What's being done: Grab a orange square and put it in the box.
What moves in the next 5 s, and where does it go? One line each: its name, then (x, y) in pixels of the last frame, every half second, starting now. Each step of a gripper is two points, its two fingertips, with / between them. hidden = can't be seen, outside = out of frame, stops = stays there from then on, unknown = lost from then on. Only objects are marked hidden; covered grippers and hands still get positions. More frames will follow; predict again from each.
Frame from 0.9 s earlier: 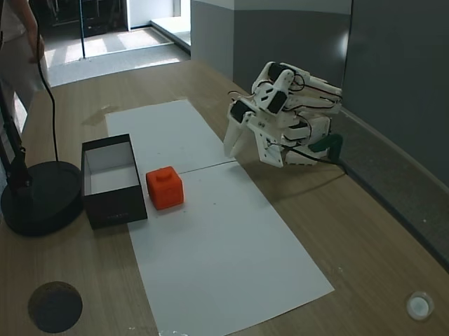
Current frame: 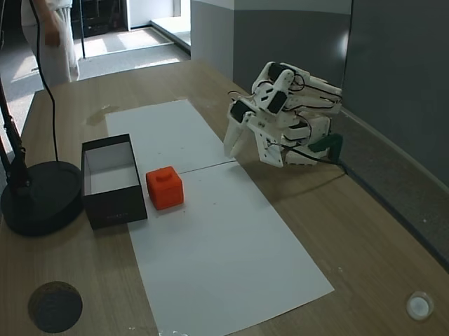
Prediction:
orange cube: (165, 188) (165, 188) (165, 188) (165, 188) (165, 188) (165, 188) (167, 187) (169, 180) (155, 168) (123, 158) (110, 167)
white robot gripper: (227, 155)/(232, 157) (209, 120)/(221, 135) (192, 109)/(211, 127) (171, 141)/(200, 146) (154, 171)/(190, 169) (152, 179)/(189, 176) (154, 179)/(185, 176) (160, 172)/(181, 169) (146, 158)/(166, 156) (113, 147)/(134, 146) (120, 124)/(134, 125)

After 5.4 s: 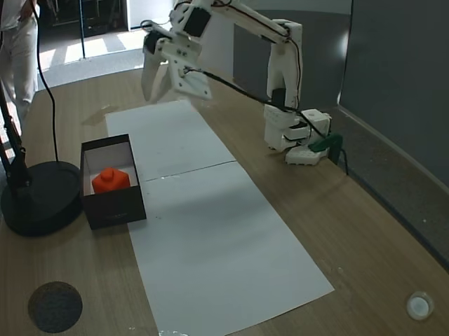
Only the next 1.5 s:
white robot gripper: (147, 99)/(152, 102) (206, 68)/(209, 72) (221, 73)/(223, 77) (210, 119)/(213, 123)

